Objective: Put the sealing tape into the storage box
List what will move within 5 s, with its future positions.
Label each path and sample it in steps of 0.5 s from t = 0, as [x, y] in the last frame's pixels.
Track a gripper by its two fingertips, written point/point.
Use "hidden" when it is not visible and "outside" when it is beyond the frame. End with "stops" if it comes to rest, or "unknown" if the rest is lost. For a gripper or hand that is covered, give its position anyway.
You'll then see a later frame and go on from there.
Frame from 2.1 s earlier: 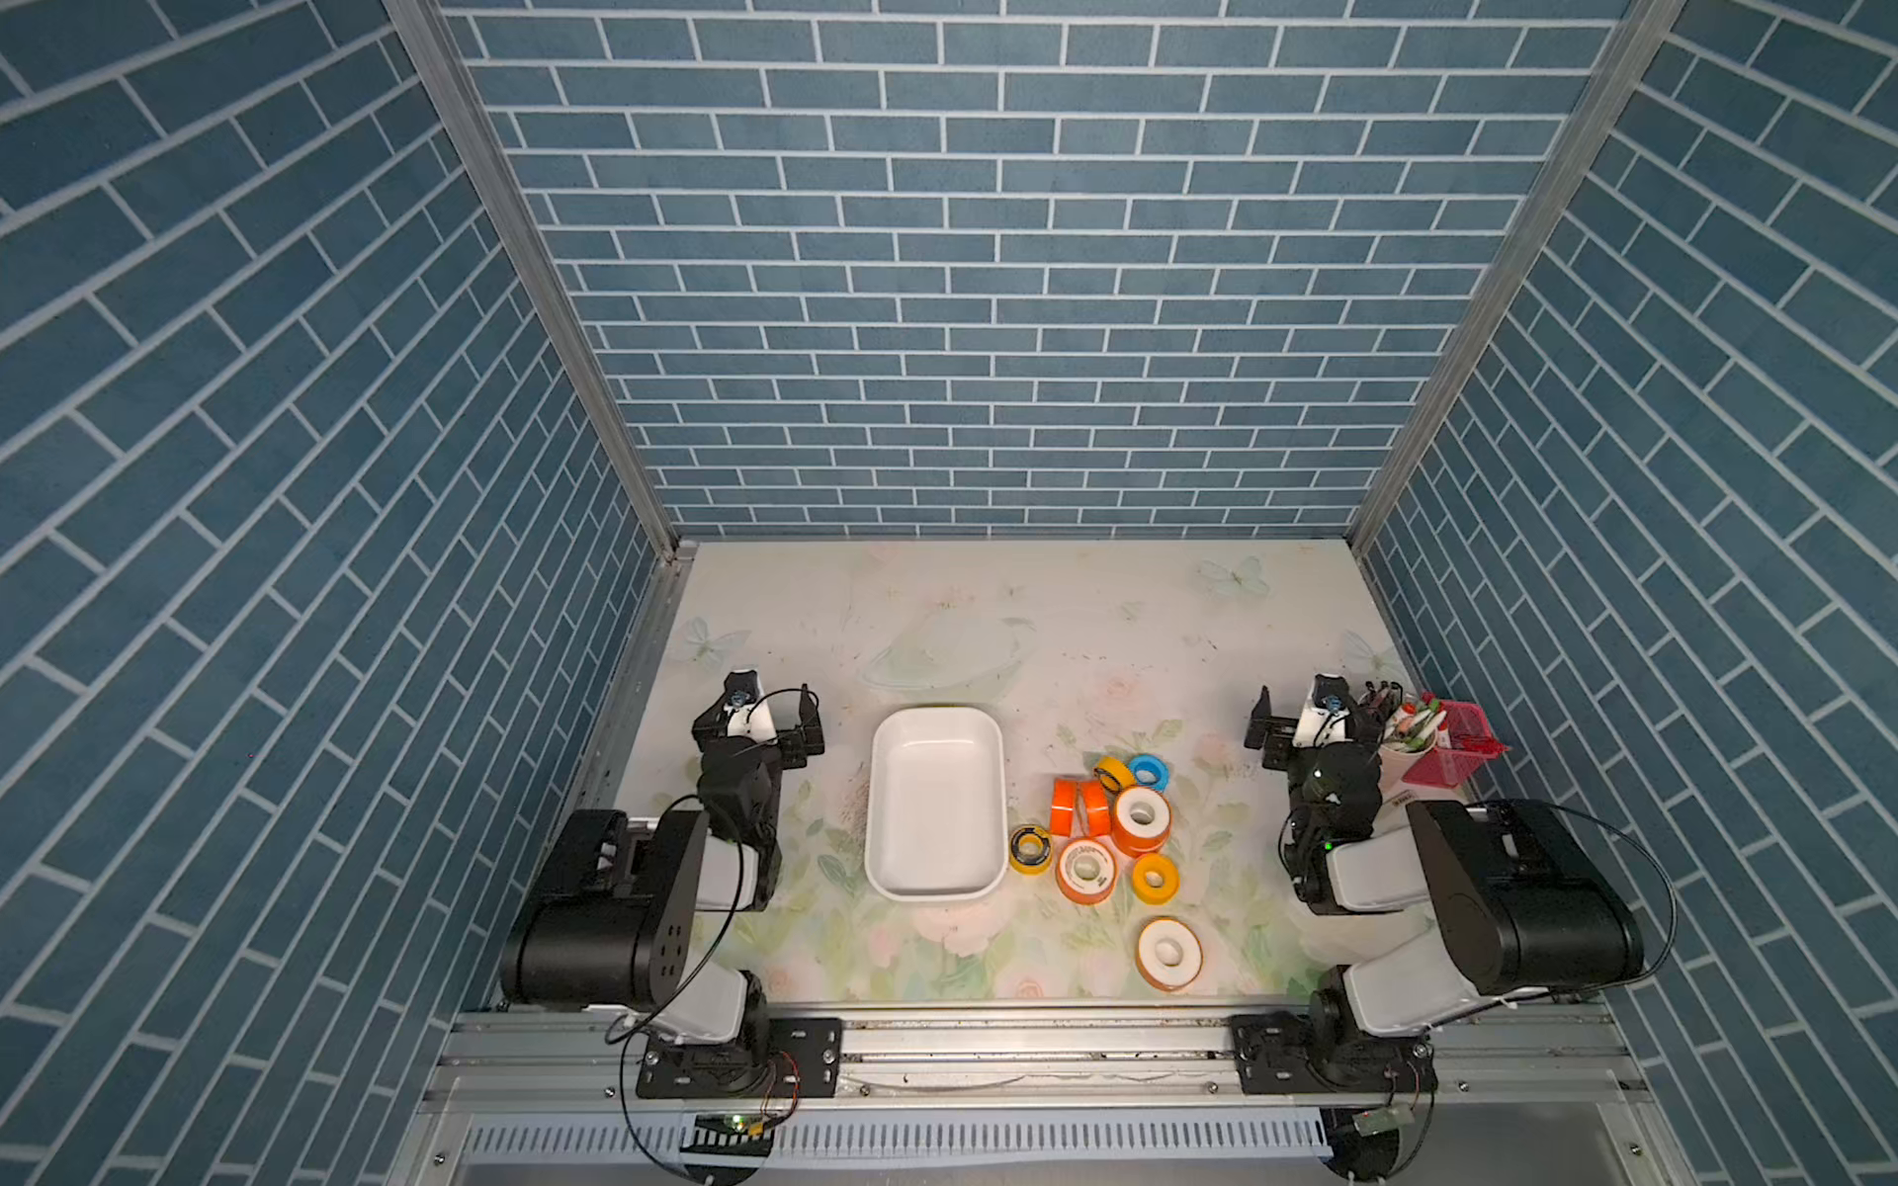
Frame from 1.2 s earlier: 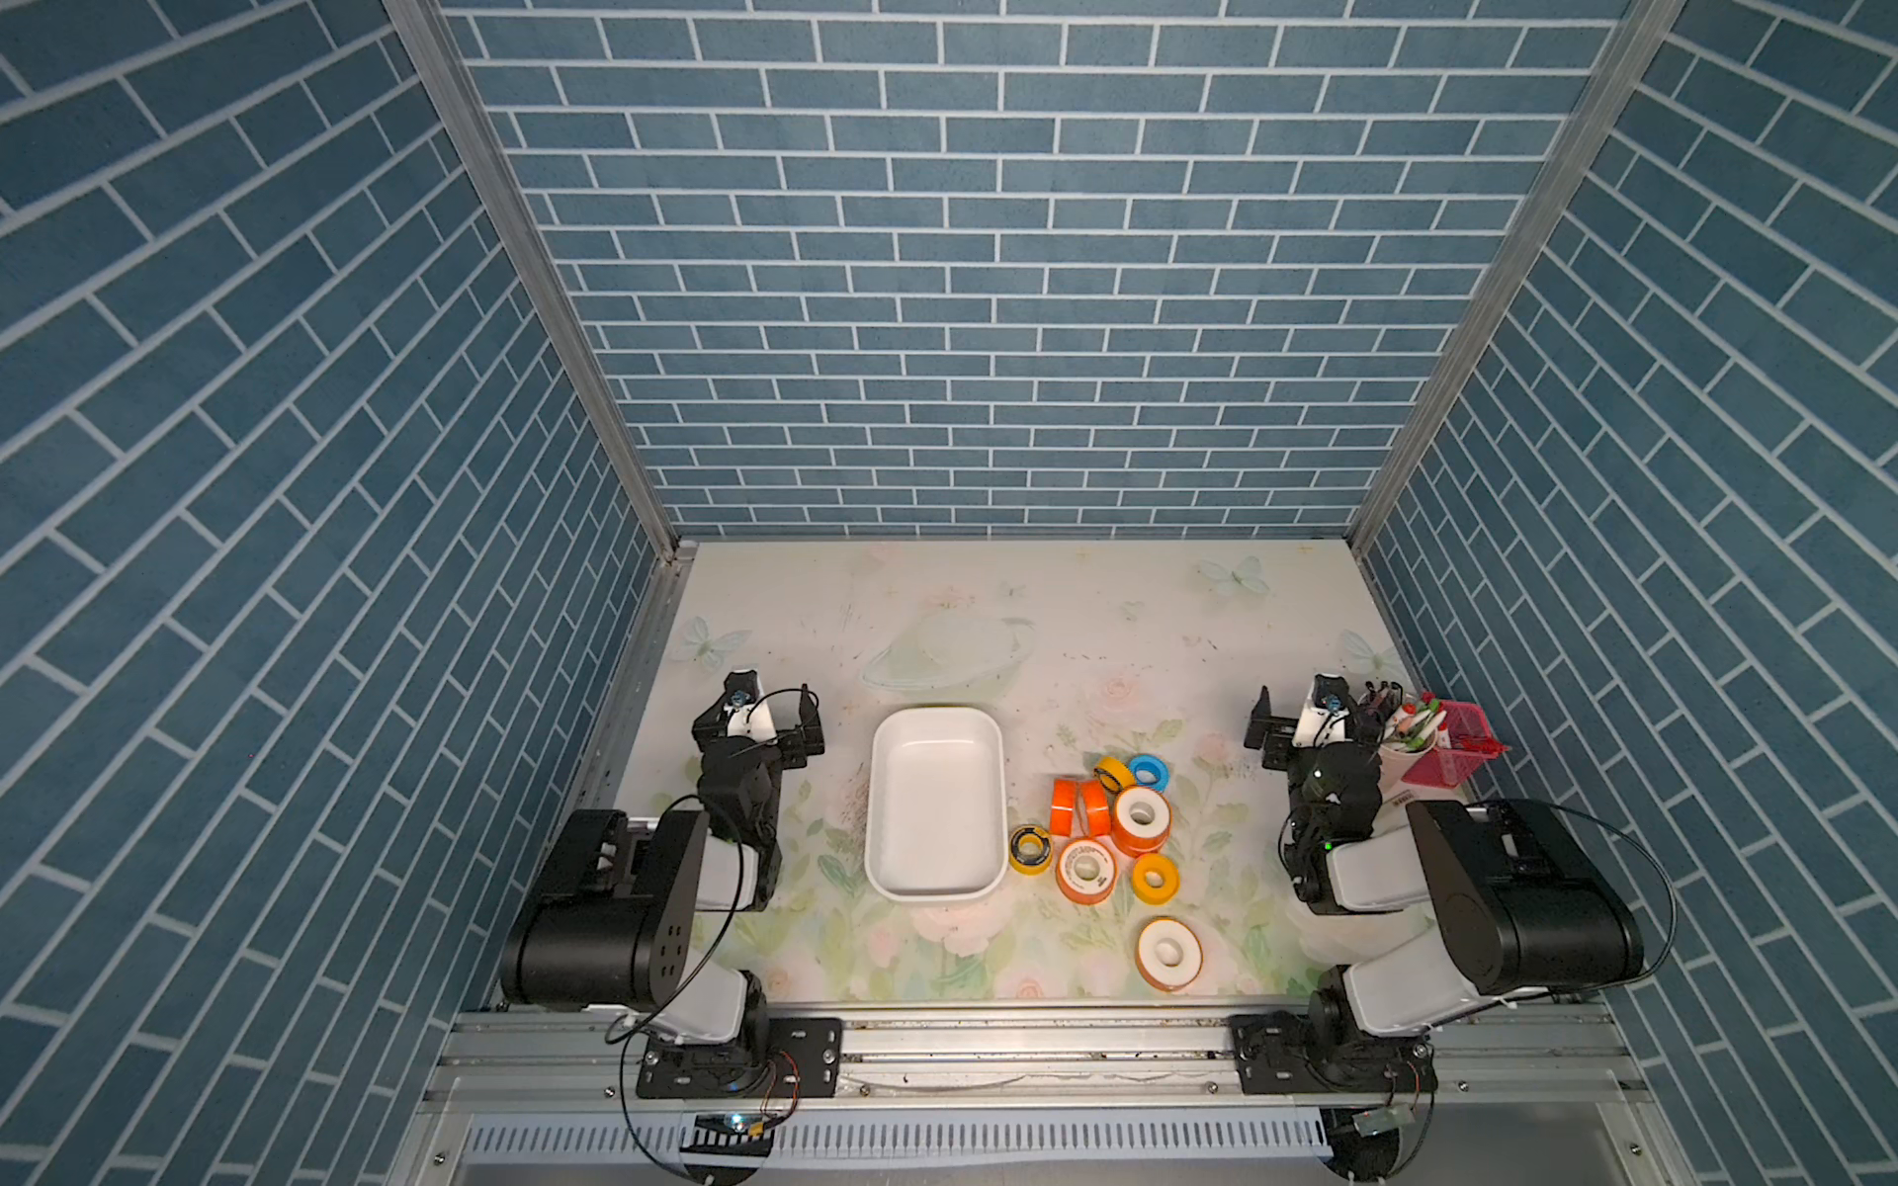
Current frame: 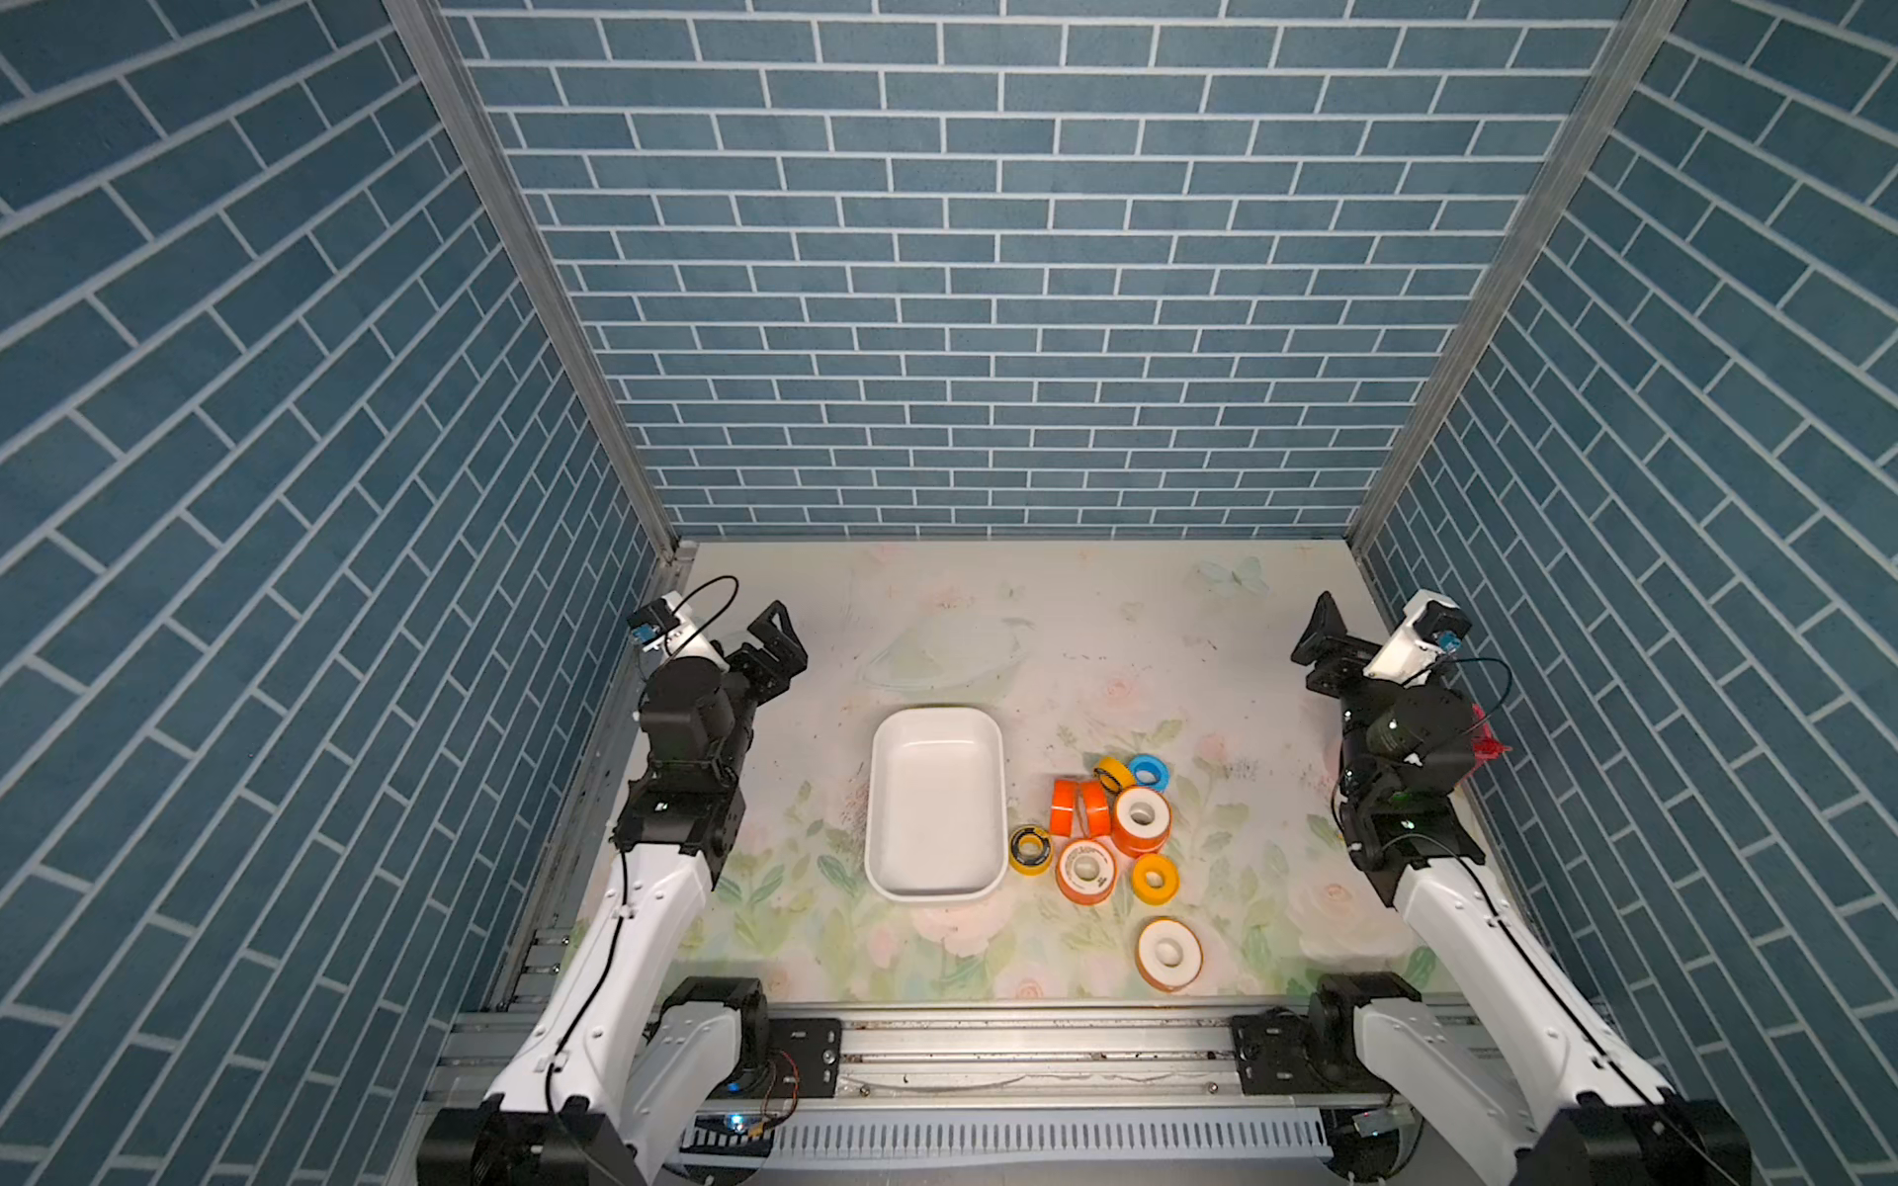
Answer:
white storage box: [937, 801] [942, 798] [949, 795] [959, 792] stops
left gripper: [741, 632]/[780, 602] [831, 706]/[868, 690] [862, 755]/[892, 753] [890, 795]/[914, 804] [907, 795]/[933, 804] [905, 794]/[934, 804] [898, 760]/[927, 782] [886, 736]/[909, 775] [869, 733]/[888, 786] stops
right gripper: [1323, 593]/[1373, 637] [1268, 630]/[1307, 674] [1252, 652]/[1281, 705] [1239, 670]/[1259, 730] [1235, 672]/[1254, 734] [1225, 680]/[1246, 739] [1173, 687]/[1192, 743] [1110, 711]/[1129, 760] [1057, 744]/[1078, 786] [1047, 753]/[1071, 795] [1050, 762]/[1071, 801]

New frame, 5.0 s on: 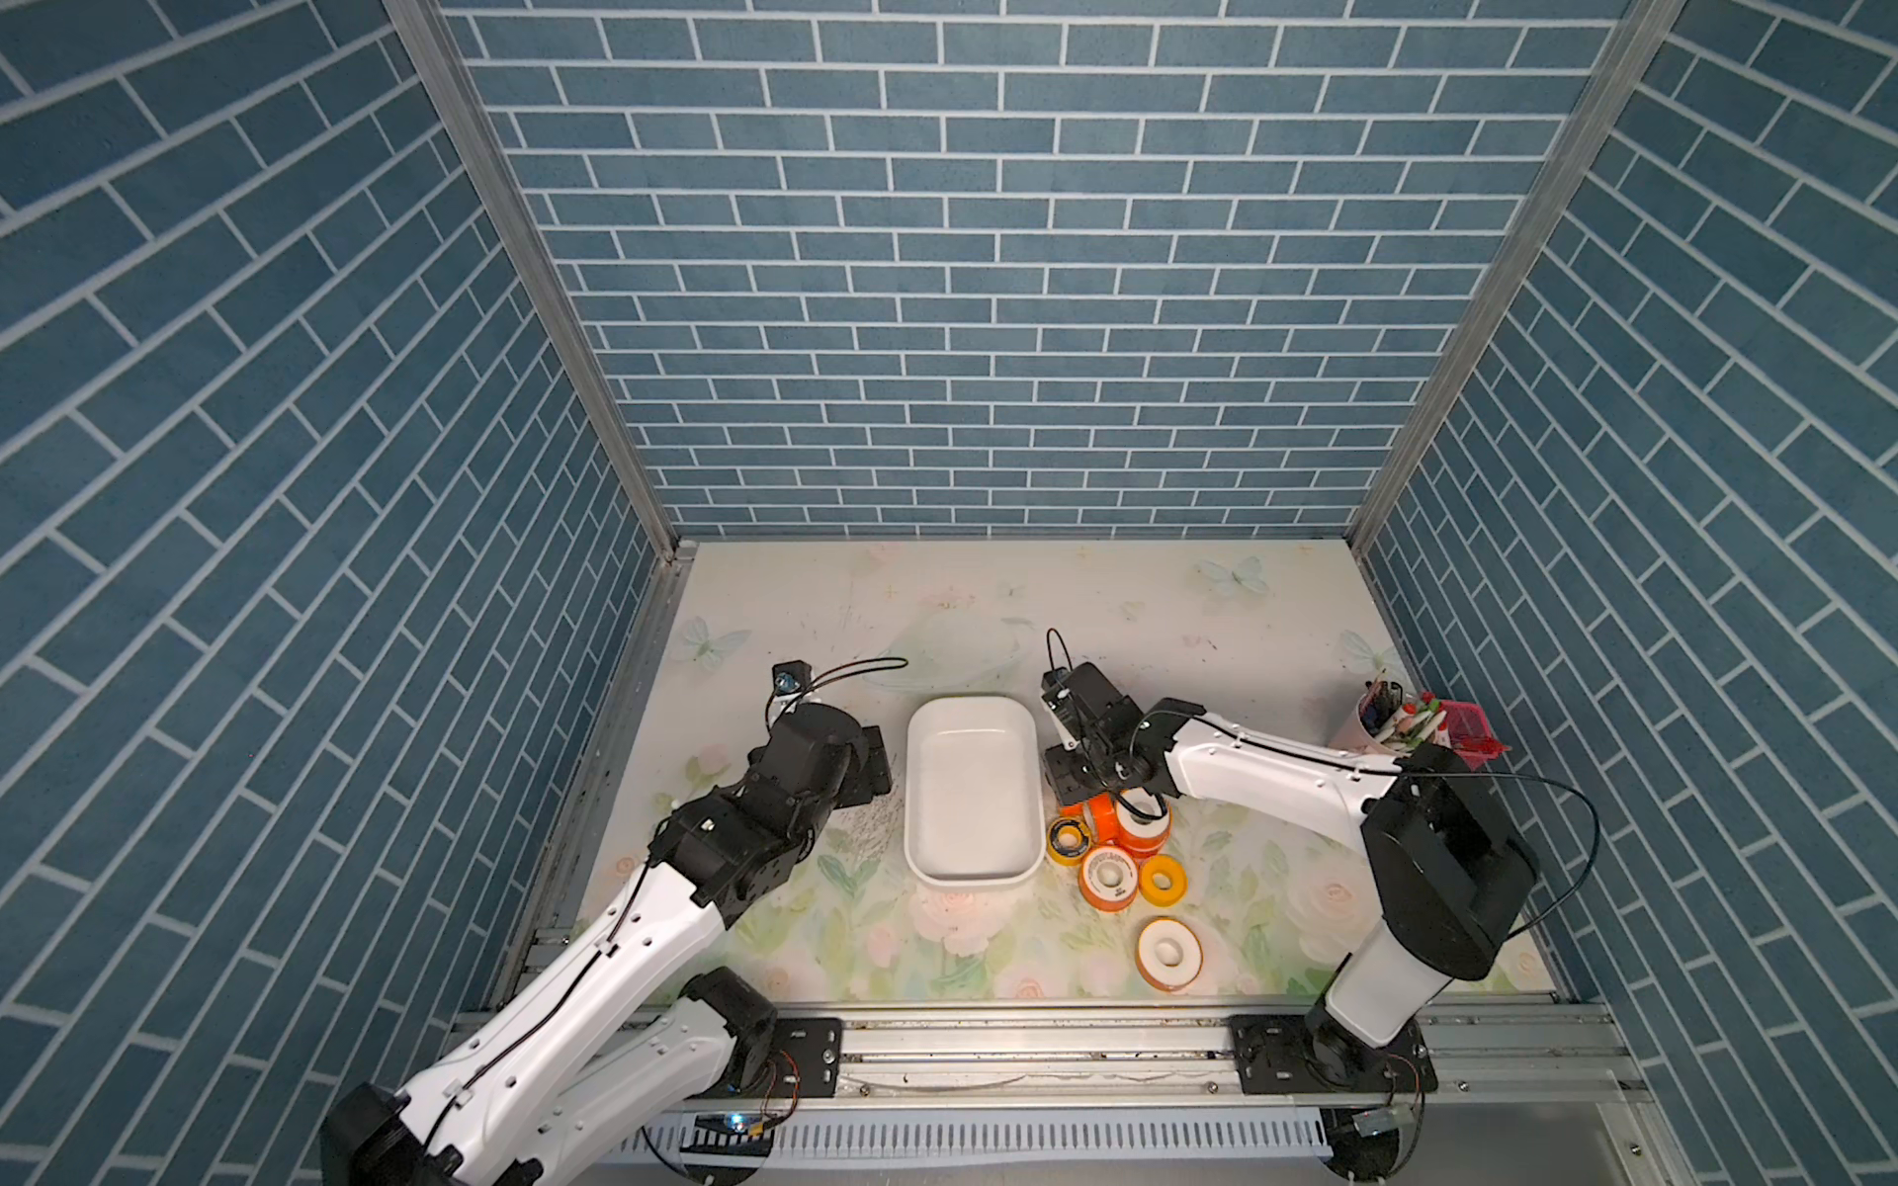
orange and white sealing tape roll: [1068, 789] [1068, 789] hidden hidden [968, 748] [947, 761] stops
right gripper: [1050, 762]/[1071, 801] [1050, 765]/[1071, 801] [1050, 747]/[1068, 789] [1008, 725]/[1026, 766] [962, 729]/[981, 766] [941, 741]/[963, 772] [940, 743]/[963, 774] [955, 740]/[977, 774] [967, 747]/[988, 783] [965, 779]/[986, 817] [960, 771]/[980, 810]

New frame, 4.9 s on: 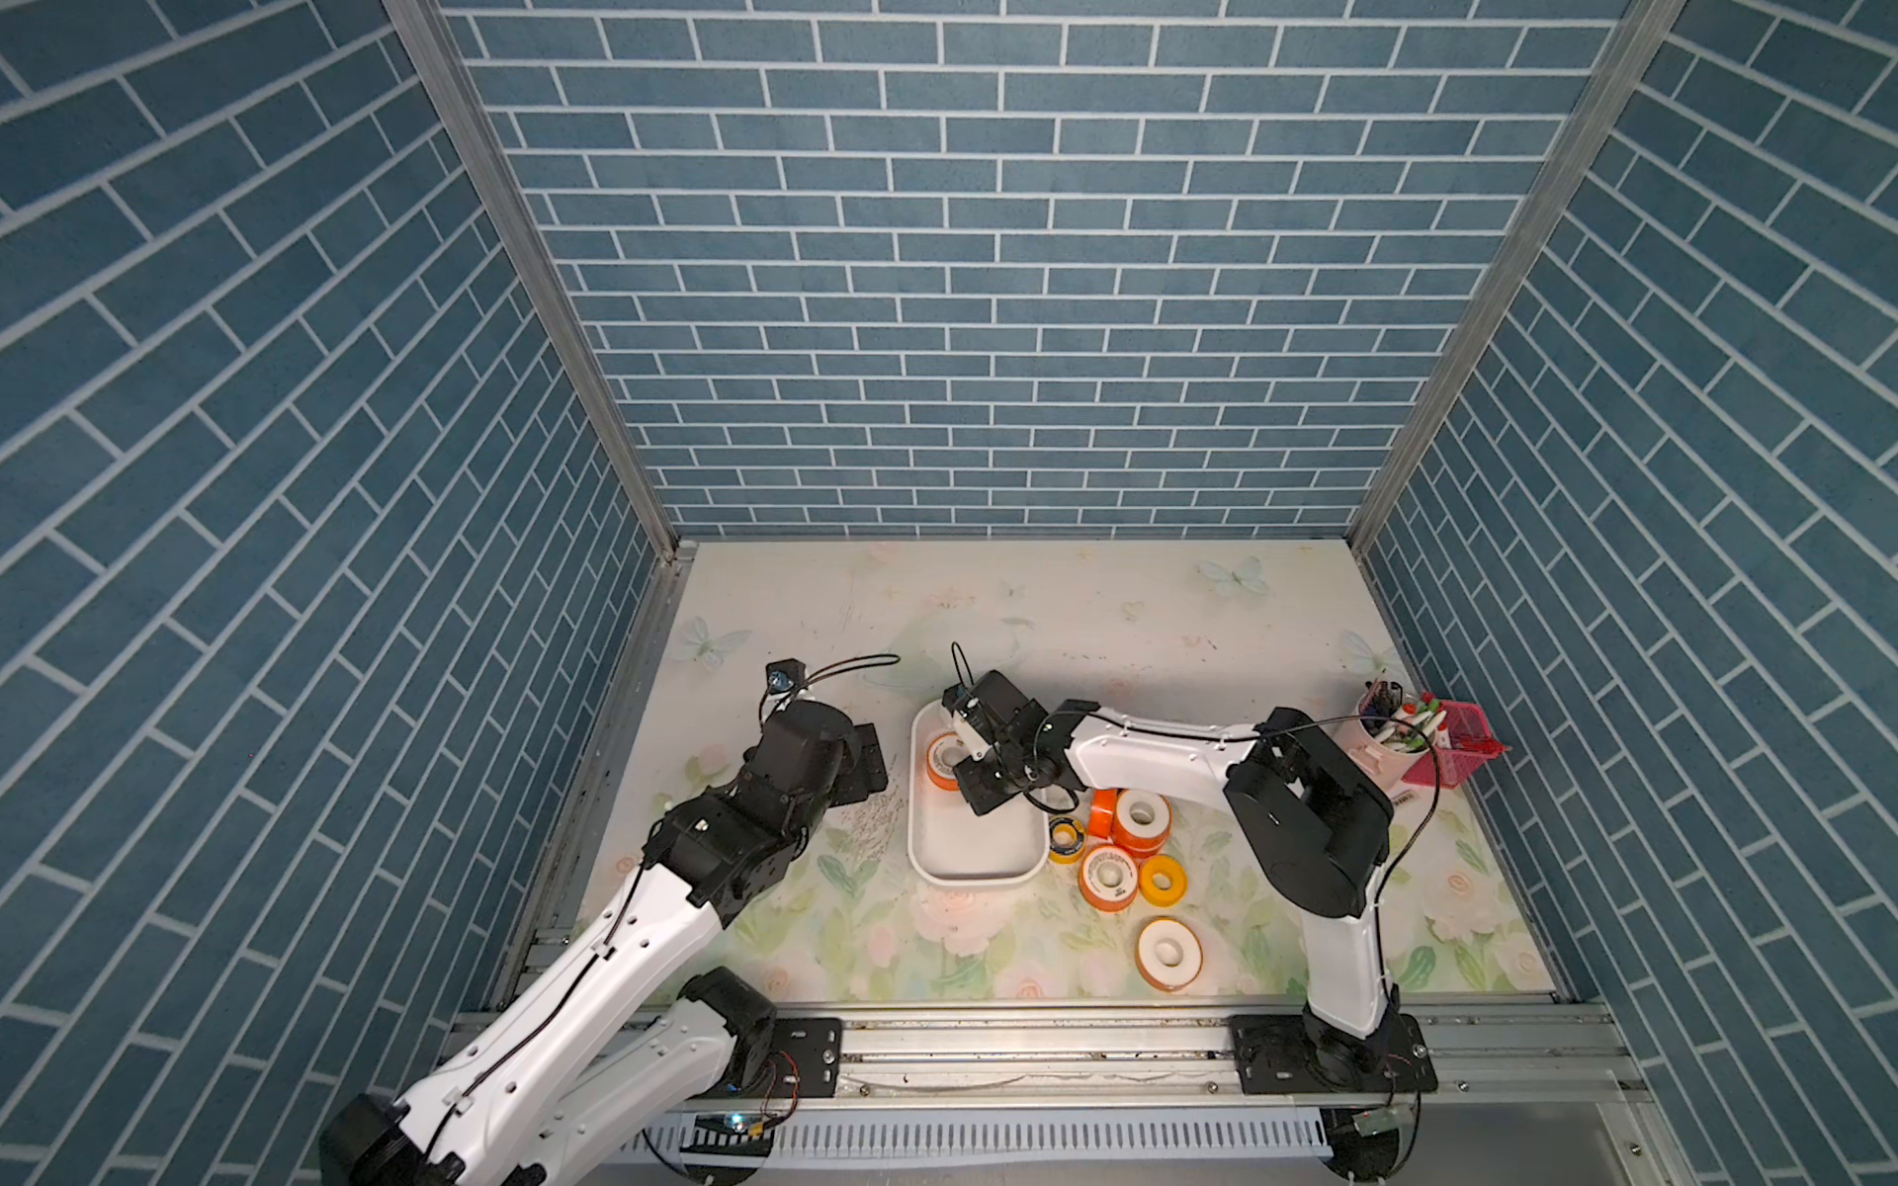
orange and white sealing tape roll: [1103, 806] [1103, 806] [1103, 806] hidden hidden hidden hidden hidden hidden hidden [999, 795]
left gripper: [869, 729]/[884, 786] [869, 729]/[884, 786] [942, 745]/[947, 802] [1094, 786]/[1101, 834] [1102, 801]/[1129, 835] [1098, 806]/[1125, 831] [1097, 808]/[1122, 828] [1097, 804]/[1121, 824] [1067, 792]/[1087, 816] [1029, 783]/[1043, 815] [999, 779]/[1008, 820]
right gripper: [958, 774]/[979, 812] [967, 762]/[988, 801] [1140, 698]/[1153, 755] [1230, 726]/[1224, 789] stops

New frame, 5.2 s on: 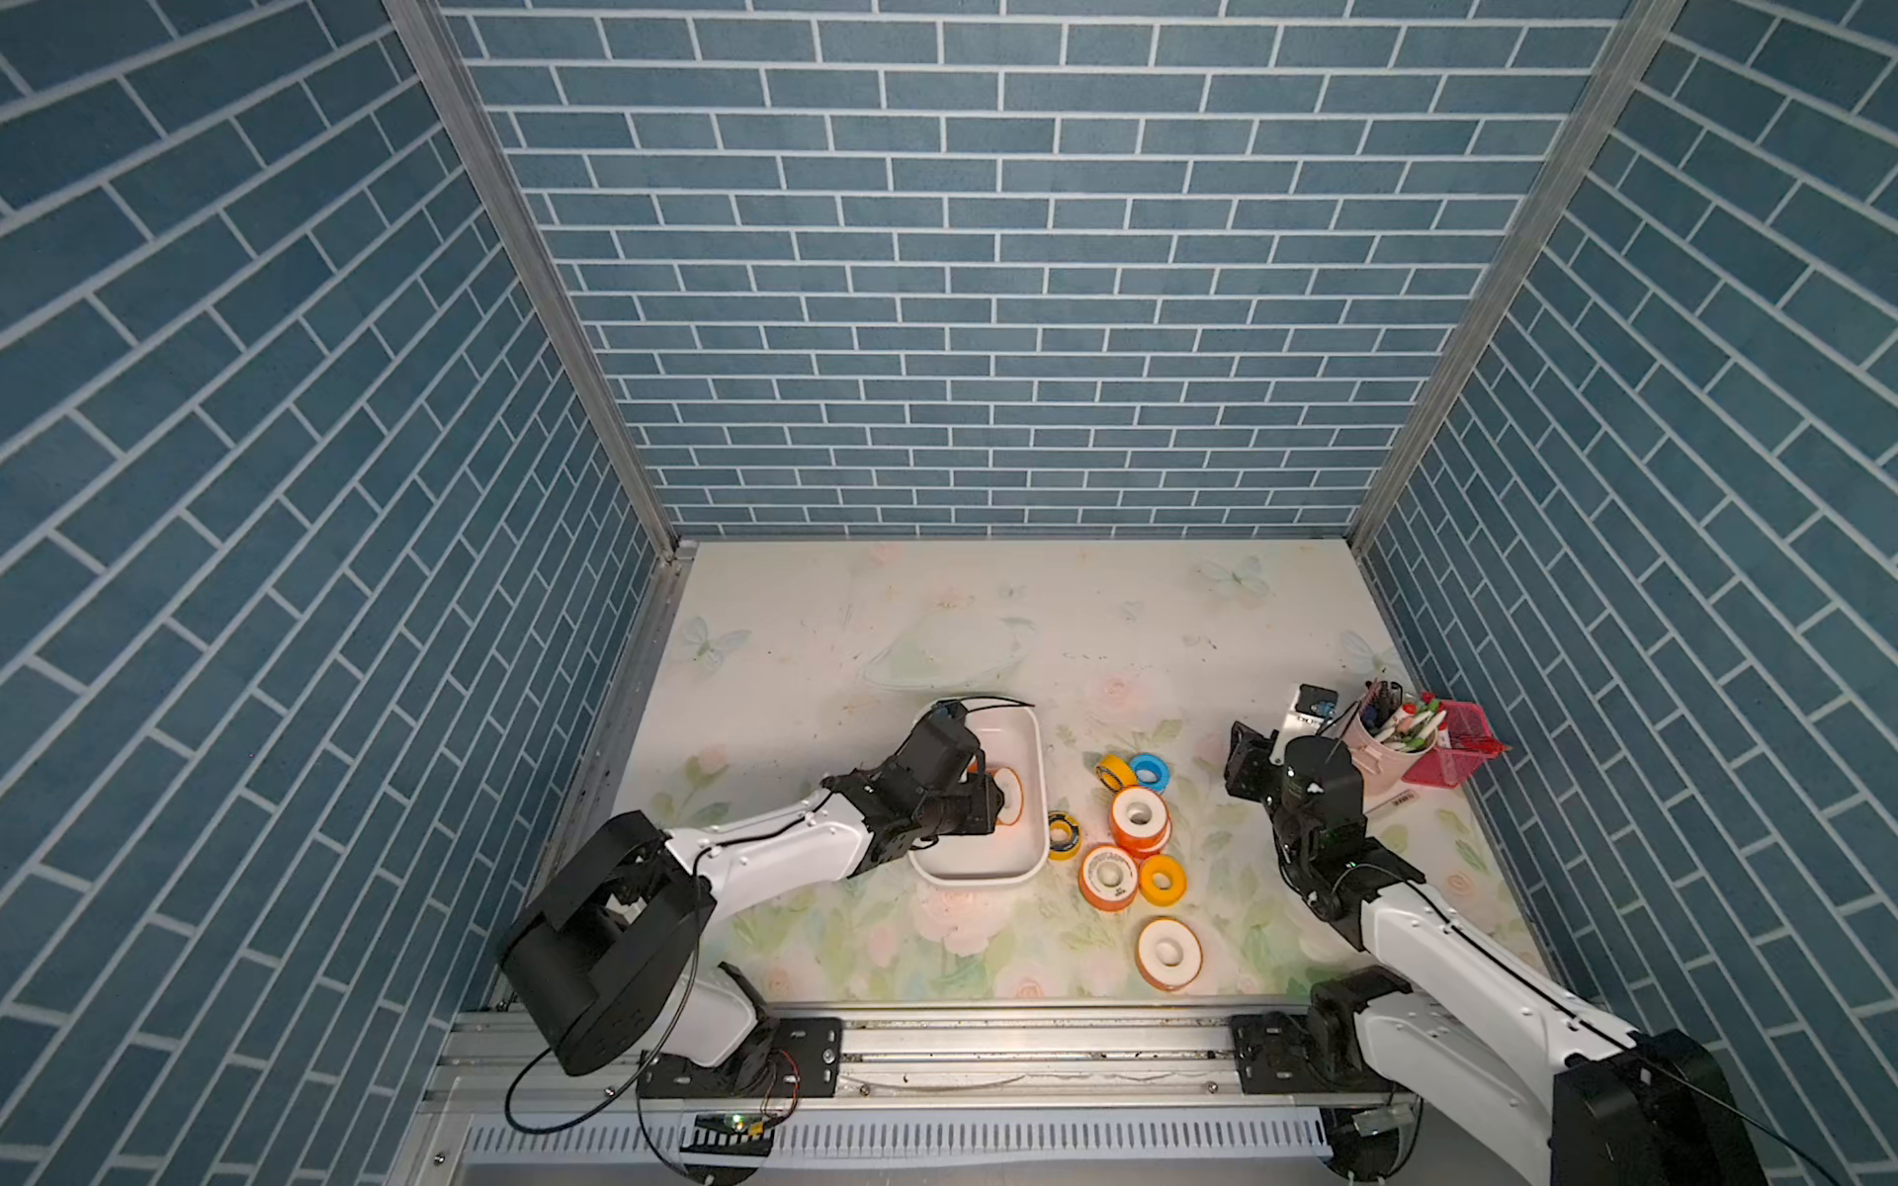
left gripper: [988, 777]/[993, 821] [977, 781]/[980, 826] [967, 786]/[967, 830] [988, 793]/[986, 839] [1001, 792]/[998, 837] [962, 768]/[962, 824] [919, 745]/[922, 814] stops
right gripper: [1237, 723]/[1231, 792] [1237, 723]/[1231, 792] [1237, 723]/[1231, 792] [1237, 723]/[1231, 792] [1232, 726]/[1228, 792] [1171, 740]/[1176, 798] [1108, 761]/[1122, 811] [1096, 795]/[1113, 842] [1101, 805]/[1119, 853] [1106, 801]/[1124, 851] [1013, 791]/[1037, 838]

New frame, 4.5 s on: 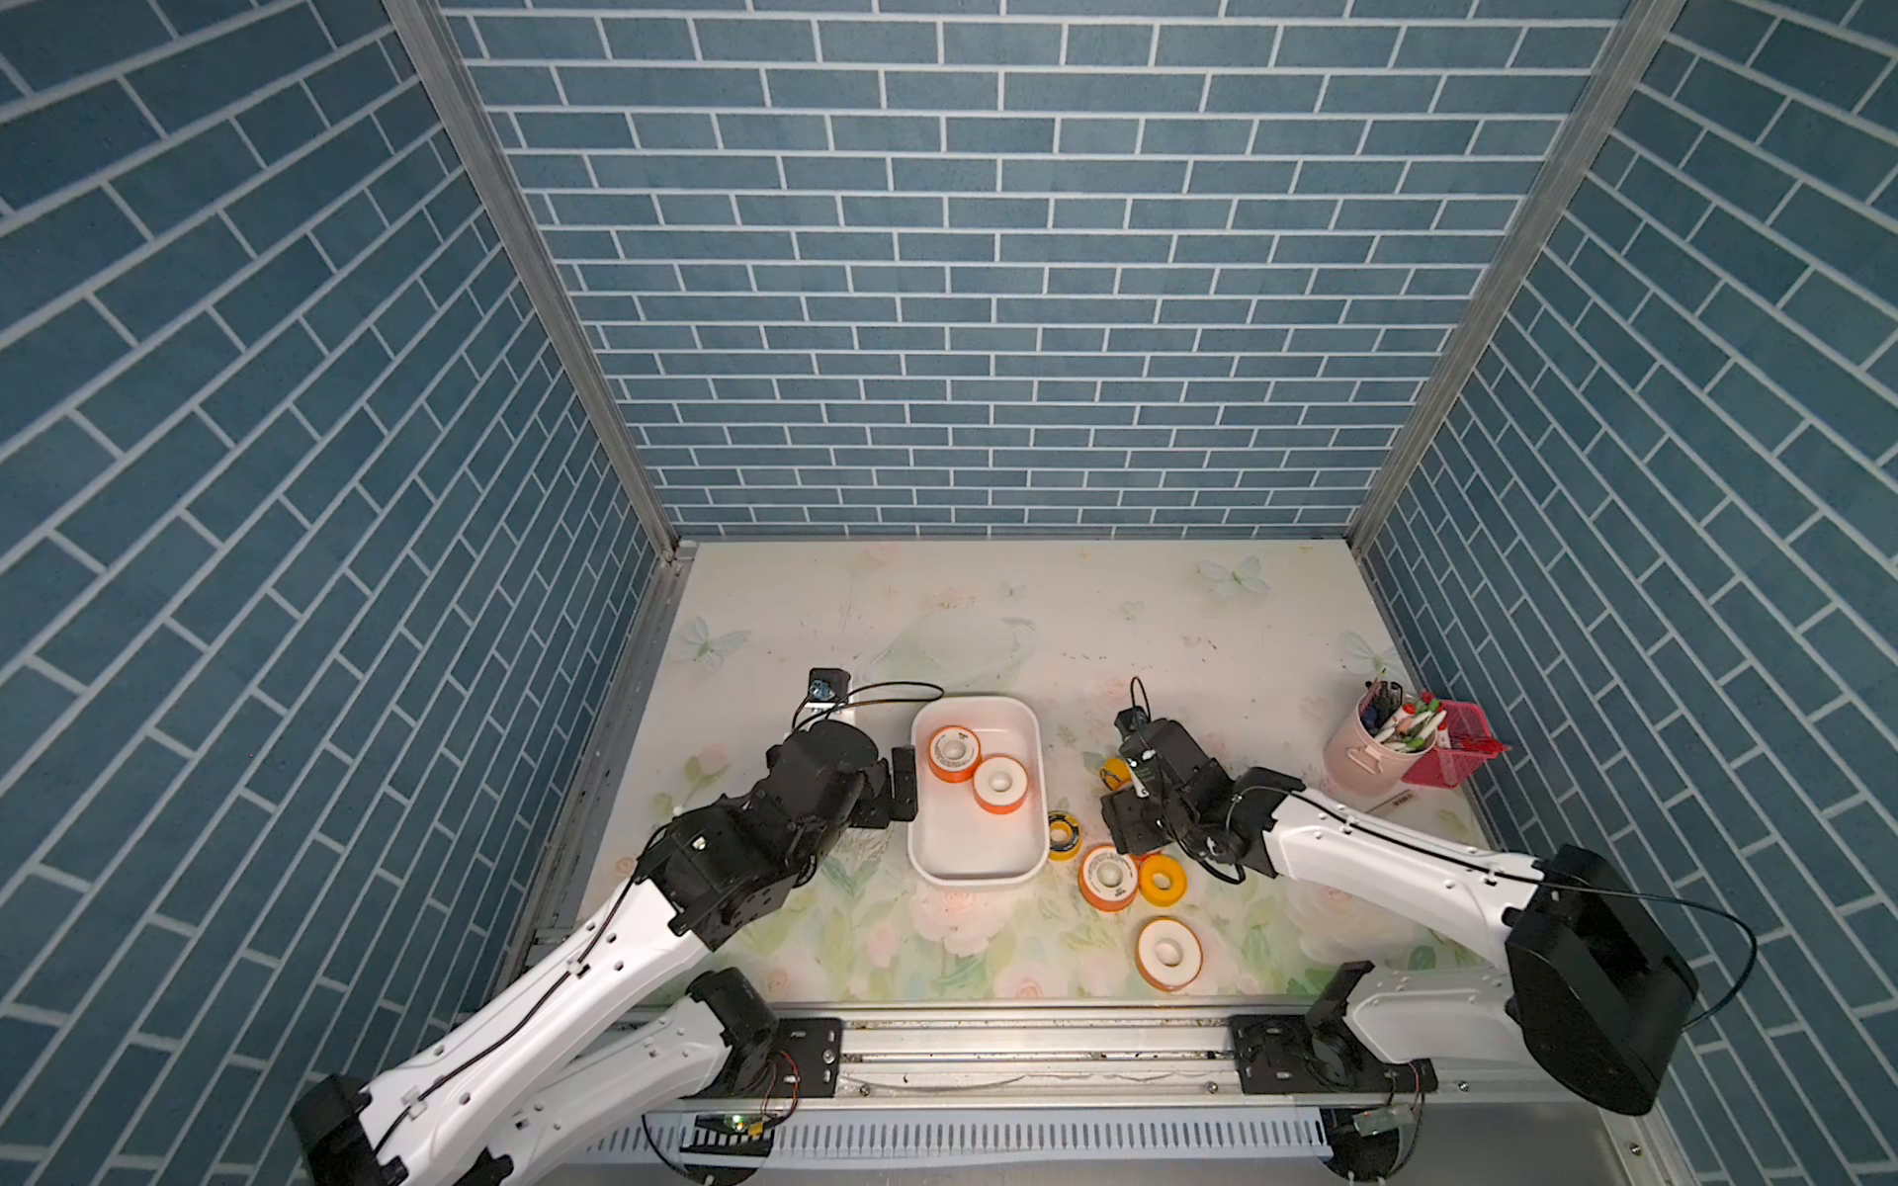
left gripper: [907, 750]/[910, 818] [904, 746]/[907, 816] [902, 744]/[905, 815] [902, 744]/[905, 815] [902, 744]/[905, 815] [902, 744]/[905, 815] [902, 744]/[905, 815] [902, 744]/[905, 815] [905, 745]/[908, 816] [951, 753]/[948, 821] [1110, 786]/[1100, 845]
right gripper: [1106, 801]/[1124, 851] [1014, 791]/[1037, 838] [948, 794]/[975, 836] [932, 808]/[960, 847] [932, 810]/[962, 849] [965, 815]/[995, 854] [977, 826]/[1009, 865] [969, 833]/[1004, 871] [983, 812]/[1018, 852] [1098, 733]/[1125, 794] [1225, 738]/[1227, 801]

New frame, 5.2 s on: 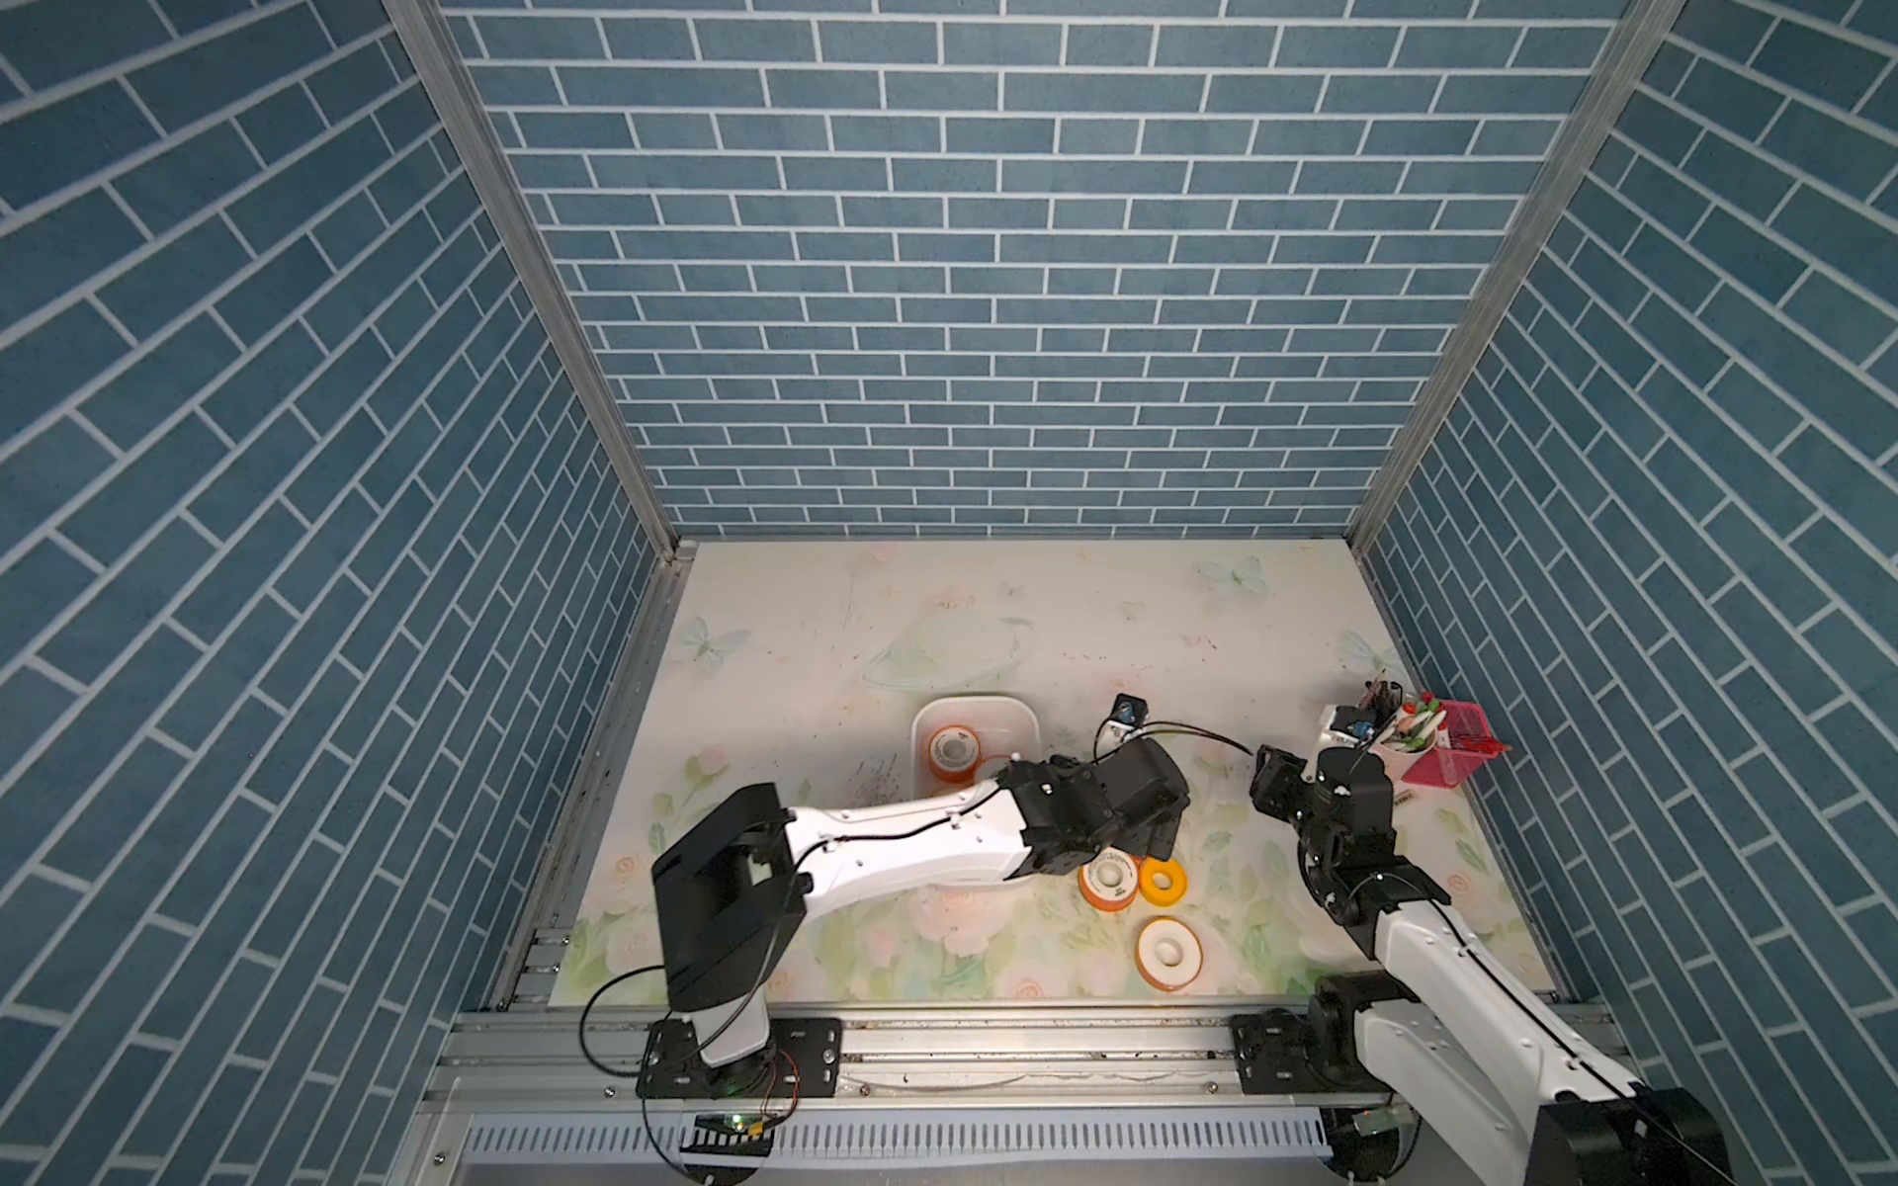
small yellow tape roll with dark core: hidden [1121, 777] [1121, 777] [1121, 777] [1122, 778] [1146, 803] [1163, 821] [1157, 816] [1148, 805] stops
left gripper: [1174, 804]/[1163, 857] [1186, 824]/[1180, 869] [1156, 830]/[1162, 869] [1142, 830]/[1148, 866] [1147, 830]/[1156, 866] [1097, 834]/[1101, 871] [1050, 842]/[1050, 881] [1029, 838]/[1033, 877] [1020, 835]/[1027, 875] stops

